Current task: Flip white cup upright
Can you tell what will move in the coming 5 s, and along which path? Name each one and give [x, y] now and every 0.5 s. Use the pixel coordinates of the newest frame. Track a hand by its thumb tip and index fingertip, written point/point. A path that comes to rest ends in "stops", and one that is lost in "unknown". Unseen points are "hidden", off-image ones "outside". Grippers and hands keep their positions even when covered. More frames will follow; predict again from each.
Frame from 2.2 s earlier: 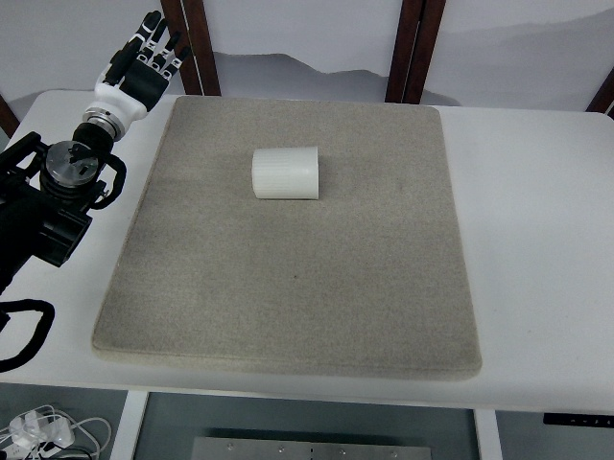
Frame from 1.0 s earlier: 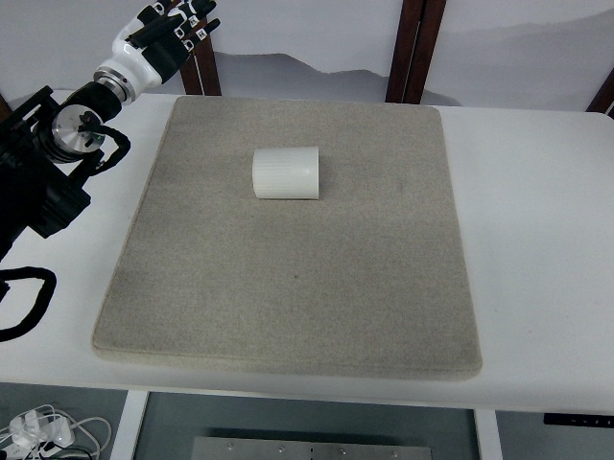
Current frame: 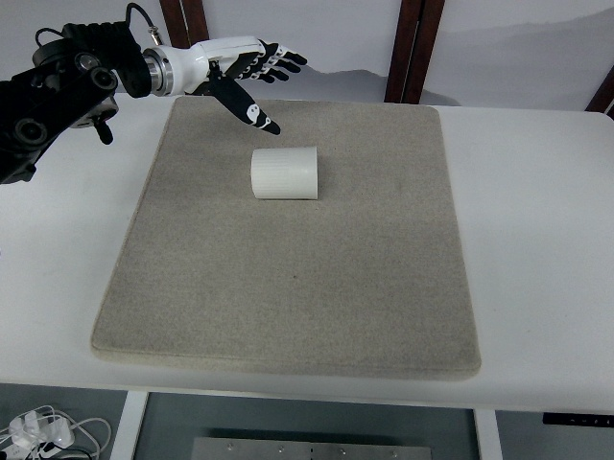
white ribbed mug: [285, 173] [285, 173] [285, 173] [285, 173] [284, 175] [282, 173] [286, 159] [286, 129] [274, 94] [262, 88] [251, 108]
black and white robot hand: [279, 132]/[306, 62] [277, 171]/[316, 111] [280, 187]/[319, 131] [285, 196]/[323, 143] [291, 198]/[325, 150] [291, 193]/[323, 150] [296, 176]/[324, 131] [293, 138]/[312, 90] [274, 97]/[285, 45] [257, 93]/[263, 34] [247, 113]/[249, 56]

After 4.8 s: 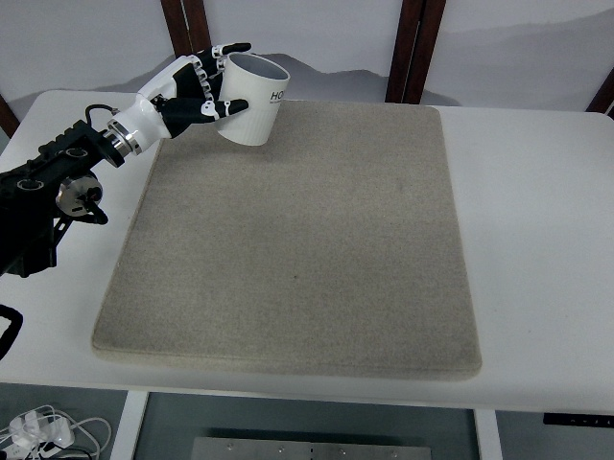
white ribbed mug: [252, 99] [248, 119] [244, 138] [250, 141] [247, 151] [239, 160] [229, 168] stops
black and white robot hand: [248, 104]/[250, 46] [246, 124]/[247, 68] [242, 143]/[243, 90] [248, 145]/[249, 93] [246, 156]/[246, 105] [245, 157]/[243, 102] [244, 152]/[240, 90] [210, 109]/[205, 58] [158, 49]/[150, 26] [118, 6]/[108, 3] [121, 29]/[122, 16]

